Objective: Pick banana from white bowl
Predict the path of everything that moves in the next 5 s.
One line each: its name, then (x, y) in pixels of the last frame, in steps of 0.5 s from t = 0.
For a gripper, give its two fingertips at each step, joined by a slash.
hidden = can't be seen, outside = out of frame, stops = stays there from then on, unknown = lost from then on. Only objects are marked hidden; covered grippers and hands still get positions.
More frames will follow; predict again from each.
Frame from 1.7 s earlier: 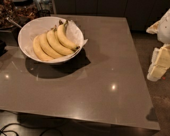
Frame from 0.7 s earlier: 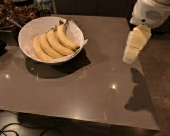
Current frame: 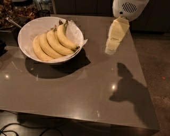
robot gripper: (109, 53)/(117, 15) (90, 48)/(100, 13) (80, 45)/(91, 12) (71, 43)/(84, 12) (60, 41)/(75, 14) (59, 39)/(75, 17) (57, 38)/(75, 21) (57, 37)/(75, 24) (58, 37)/(74, 27) (60, 37)/(73, 30) (61, 37)/(72, 31)

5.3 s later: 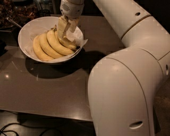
yellow banana: (65, 39) (65, 39) (65, 39) (65, 38) (65, 38) (65, 36) (65, 32) (65, 30) (63, 29) (61, 28) (61, 28)
robot gripper: (61, 38)/(72, 32) (60, 40)/(71, 33) (59, 41)/(71, 35) (59, 42)/(70, 36) (60, 42)/(69, 37) (61, 41)/(68, 36) (61, 37)/(68, 32) (62, 36)/(69, 31) (60, 36)/(68, 30) (59, 36)/(66, 30) (58, 36)/(66, 30)

